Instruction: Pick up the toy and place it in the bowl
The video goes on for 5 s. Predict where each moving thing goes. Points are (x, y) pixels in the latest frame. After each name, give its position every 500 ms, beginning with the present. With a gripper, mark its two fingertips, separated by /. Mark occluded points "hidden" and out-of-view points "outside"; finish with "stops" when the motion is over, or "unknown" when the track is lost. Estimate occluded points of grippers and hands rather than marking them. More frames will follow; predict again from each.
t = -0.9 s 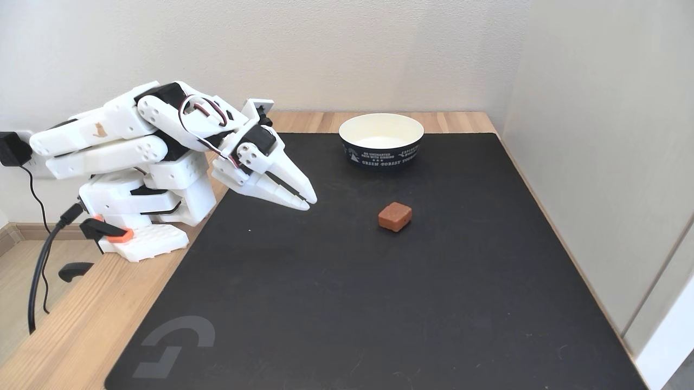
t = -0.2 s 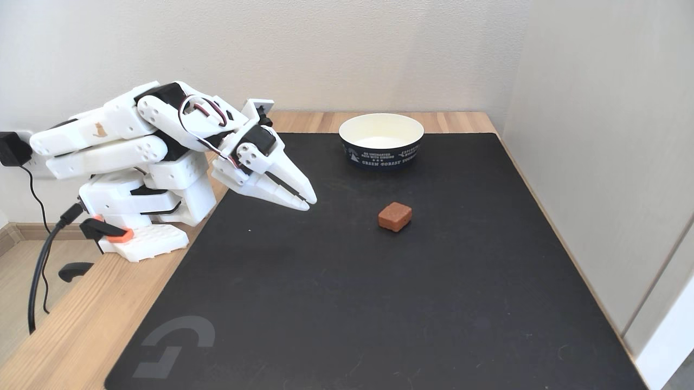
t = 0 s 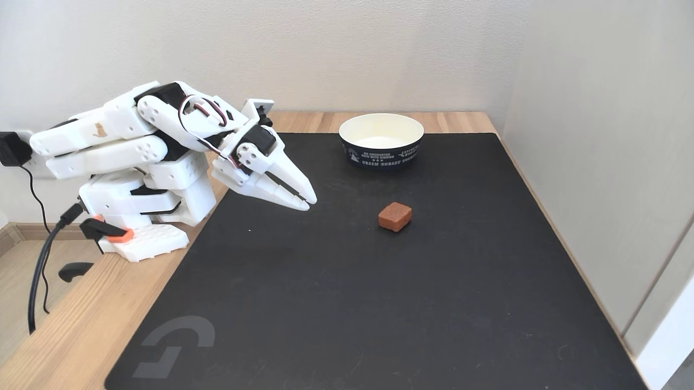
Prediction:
gripper: (310, 206)/(310, 206) (310, 206)/(310, 206) (310, 206)/(310, 206) (314, 205)/(330, 186) (312, 199)/(345, 162) (291, 193)/(339, 170) (355, 185)/(410, 168) (363, 203)/(409, 184) (361, 244)/(405, 226) (358, 246)/(399, 229) (365, 246)/(387, 236)

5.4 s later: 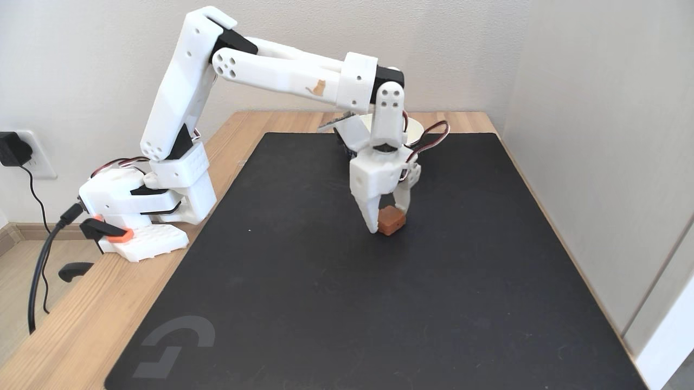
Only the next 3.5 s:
small brown toy block: (390, 220) (404, 140) (401, 118) (388, 134) (376, 141) stops
gripper: (369, 242)/(382, 236) (397, 168)/(405, 161) (388, 126)/(394, 118) (381, 133)/(398, 116) (385, 97)/(385, 96) (325, 175)/(325, 175) (311, 206)/(311, 206) (312, 203)/(312, 203)

